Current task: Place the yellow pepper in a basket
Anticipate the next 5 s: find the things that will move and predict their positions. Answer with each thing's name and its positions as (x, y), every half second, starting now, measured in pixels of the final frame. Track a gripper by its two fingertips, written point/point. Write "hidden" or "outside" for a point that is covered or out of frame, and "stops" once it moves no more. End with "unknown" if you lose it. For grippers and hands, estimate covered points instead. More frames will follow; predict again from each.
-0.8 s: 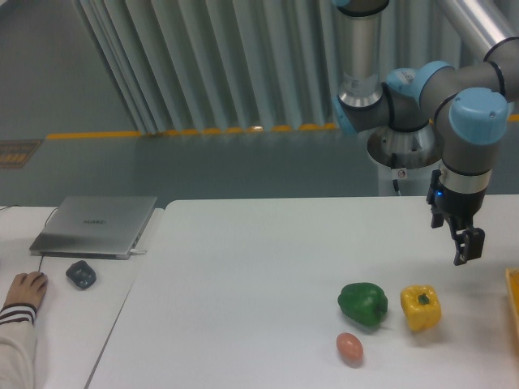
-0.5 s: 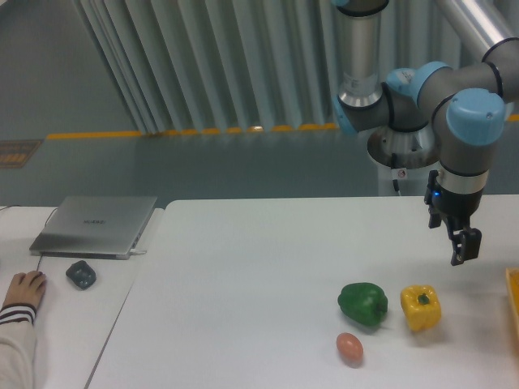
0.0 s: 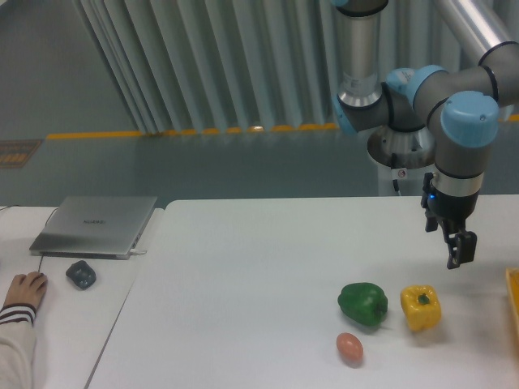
yellow bell pepper: (421, 307) (421, 307) (421, 307) (421, 307) (421, 307) (421, 307) (421, 306) (431, 296) (469, 281) hidden hidden
gripper: (451, 267)/(431, 233) (444, 270)/(421, 238) (438, 296)/(412, 264) (437, 308)/(414, 275) (434, 310)/(412, 277) (433, 315)/(412, 282) (433, 314)/(414, 286) (439, 299)/(425, 279) (477, 282)/(460, 266) outside outside

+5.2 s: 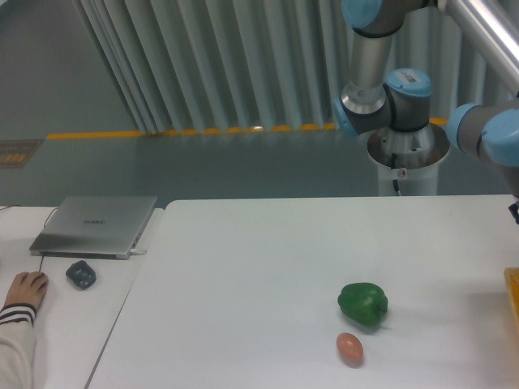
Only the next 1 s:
gripper: outside outside outside/(507, 261)

